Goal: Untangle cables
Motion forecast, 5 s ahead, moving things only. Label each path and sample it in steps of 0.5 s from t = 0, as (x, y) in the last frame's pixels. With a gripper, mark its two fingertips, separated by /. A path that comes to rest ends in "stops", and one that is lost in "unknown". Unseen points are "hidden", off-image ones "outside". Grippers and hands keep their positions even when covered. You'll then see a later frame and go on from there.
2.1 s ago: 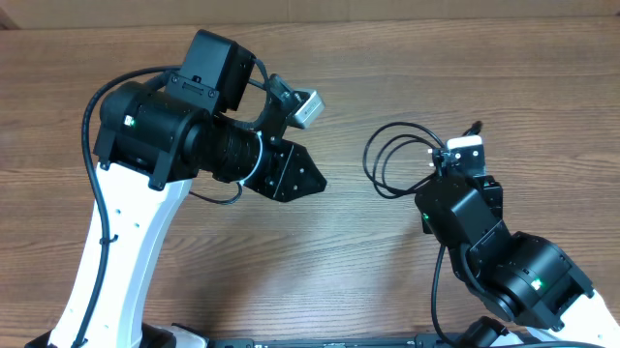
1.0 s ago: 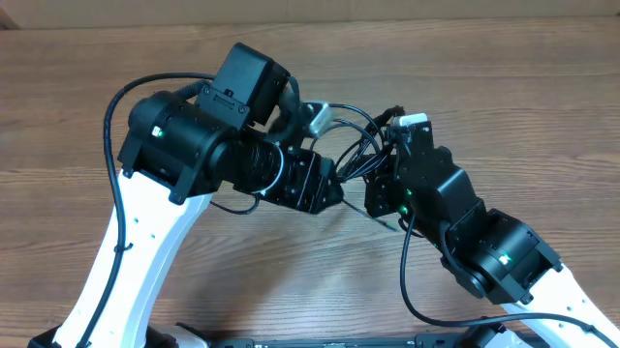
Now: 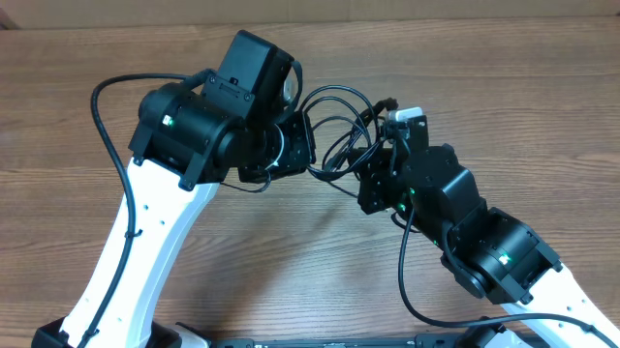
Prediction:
short thin black cable: (351, 159) (337, 159) (235, 179) (258, 191) (302, 192) (301, 189) (293, 189) (289, 189) (287, 190) (279, 191) (271, 194)
long black cable bundle: (345, 135) (324, 139) (248, 158) (268, 173) (298, 174) (298, 170) (289, 168) (284, 170) (281, 172) (273, 174) (268, 175)
robot's left gripper: (308, 158)/(308, 158) (280, 143)/(280, 143) (223, 138)/(223, 138) (266, 149)/(266, 149) (292, 154)/(292, 154) (290, 148)/(291, 148) (282, 147)/(282, 147) (275, 151)/(275, 151) (269, 157)/(269, 157) (262, 155)/(262, 155) (253, 151)/(253, 151)
robot's right gripper: (356, 153)/(357, 153) (365, 176)/(366, 175) (381, 185)/(389, 182) (342, 211)/(357, 196) (338, 219)/(348, 202) (334, 216)/(334, 216) (330, 202)/(347, 176) (318, 169)/(337, 143) (318, 161)/(340, 134) (320, 205)/(332, 170) (312, 221)/(318, 186)

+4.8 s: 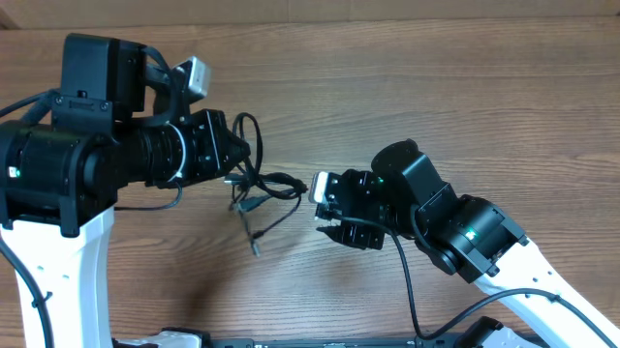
short thin black cable: (259, 193) (291, 195) (288, 201) (306, 178) (332, 210) (331, 253) (320, 251) (320, 251) (320, 251) (322, 249) (326, 244)
long black cable bundle: (257, 174) (284, 176) (286, 178) (298, 152) (316, 173) (314, 214) (305, 217) (305, 217) (305, 217) (308, 214) (316, 209)
robot's left gripper: (248, 150)/(248, 150) (270, 155)/(270, 155) (265, 154)/(265, 154) (252, 149)/(252, 149) (235, 140)/(235, 140) (270, 157)/(270, 157) (265, 170)/(272, 168) (264, 229)/(265, 229) (274, 277)/(282, 274) (274, 276)/(288, 266) (290, 259)/(299, 250)
robot's right gripper: (320, 226)/(326, 191) (306, 207)/(310, 183) (318, 189)/(318, 189) (353, 120)/(353, 119) (345, 136)/(349, 132) (339, 156)/(361, 136) (360, 148)/(393, 129) (397, 144)/(450, 124) (384, 153)/(435, 128) (377, 163)/(426, 136) (377, 164)/(426, 137)

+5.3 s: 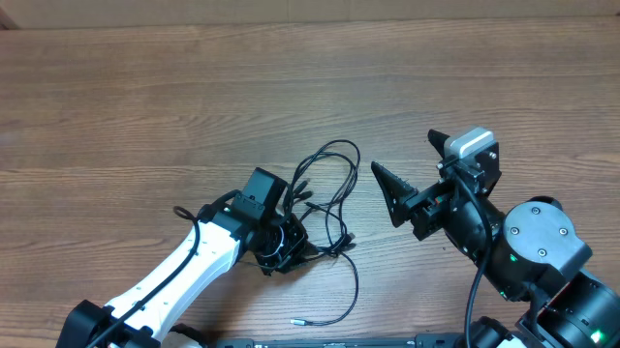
short thin black cable: (329, 242) (327, 244) (327, 244) (327, 244) (330, 245) (335, 247) (329, 236) (319, 218) (313, 215) (297, 227) (272, 259)
long black cable bundle: (320, 207) (316, 207) (315, 207) (315, 207) (320, 207) (328, 207) (328, 204) (324, 196) (318, 191) (305, 204) (287, 240)
robot's left gripper: (307, 260)/(315, 252) (302, 268)/(314, 257) (276, 268)/(301, 247) (267, 264)/(302, 235) (268, 263)/(300, 236) (295, 250)/(302, 245) (305, 236)/(306, 236) (294, 203)/(295, 203) (289, 194)/(291, 193) (295, 191)/(299, 191) (299, 195)/(306, 194)
robot's right gripper: (378, 164)/(426, 136) (379, 166)/(431, 138) (376, 165)/(434, 134) (371, 170)/(429, 135) (360, 183)/(414, 142) (360, 183)/(414, 142) (362, 184)/(416, 144) (359, 231)/(402, 183) (342, 253)/(374, 202) (320, 258)/(337, 214) (311, 246)/(323, 208)

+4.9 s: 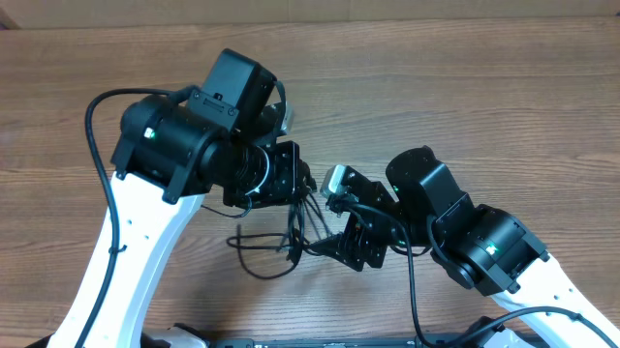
short thin black cable: (279, 244) (265, 271) (263, 271) (263, 271) (263, 271) (263, 271) (263, 271) (263, 271) (263, 271) (263, 272) (270, 273)
long black cable bundle: (294, 222) (273, 259) (263, 265) (263, 265) (263, 265) (263, 265) (263, 265) (263, 265) (263, 265) (265, 266) (272, 265)
robot's left gripper: (299, 194)/(306, 193) (294, 196)/(311, 194) (278, 192)/(310, 188) (263, 186)/(295, 182) (220, 249)/(255, 238) (218, 299)/(251, 284) (221, 325)/(252, 304) (223, 318)/(242, 305) (216, 309)/(240, 293) (211, 307)/(238, 290) (230, 302)/(231, 302)
robot's right gripper: (313, 245)/(326, 208) (311, 247)/(326, 206) (325, 228)/(355, 194) (336, 227)/(372, 192) (356, 173)/(410, 152) (371, 173)/(429, 154) (370, 175)/(427, 155) (366, 182)/(422, 161) (366, 184)/(421, 163) stops

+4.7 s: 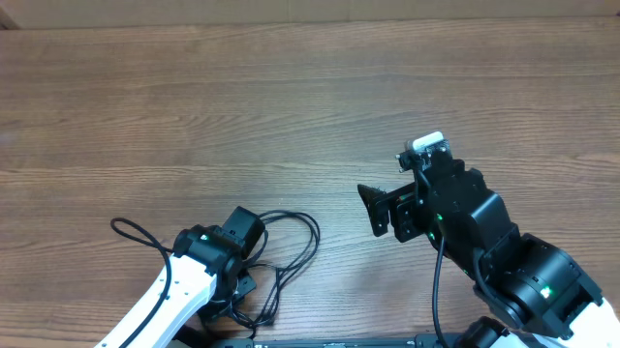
short thin black cable: (263, 273) (275, 273) (276, 228) (304, 224) (331, 220) (328, 211) (328, 194) (347, 151) (358, 126) stops
long black cable bundle: (265, 268) (277, 263) (279, 215) (299, 208) (320, 201) (315, 192) (326, 179) (395, 146) (413, 142) (355, 181) (313, 213)
robot's left gripper: (222, 305)/(225, 304) (232, 293)/(233, 293) (248, 225)/(248, 225) (270, 208)/(270, 208) (291, 213)/(291, 213) (283, 216)/(285, 216) (279, 220)/(283, 219) (273, 227)/(279, 226) (249, 228)/(280, 219) (252, 219)/(287, 208) (250, 218)/(285, 207)
robot's right gripper: (364, 188)/(418, 165) (359, 199)/(410, 170) (333, 273)/(354, 216) (324, 276)/(341, 219) (319, 257)/(329, 223) (327, 232)/(328, 231) (378, 176)/(379, 176) (452, 138)/(454, 138) (445, 133)/(447, 134) (376, 175)/(377, 174) (338, 219)/(340, 218)

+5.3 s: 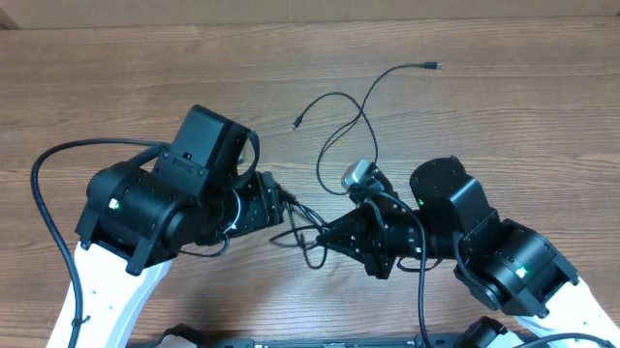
long black cable bundle: (302, 226) (300, 230) (297, 230) (293, 231) (289, 232) (253, 239) (235, 241) (234, 239) stops
robot's left gripper: (244, 219)/(282, 206) (219, 222)/(250, 198) (220, 218)/(243, 191) (223, 220)/(241, 189) (254, 193)/(257, 188) (232, 186)/(232, 186) (217, 187)/(217, 187) (221, 188)/(221, 188) (224, 188)/(224, 188) (225, 190)/(225, 190) (230, 190)/(230, 190)
robot's right gripper: (323, 236)/(323, 234) (321, 240)/(321, 238) (320, 239)/(321, 238) (316, 241)/(316, 239) (311, 240)/(311, 238) (317, 236)/(350, 193) (318, 173)/(365, 149) (335, 126)/(370, 128) (323, 129)/(351, 136) (323, 139)/(335, 144) (331, 112)/(331, 112)

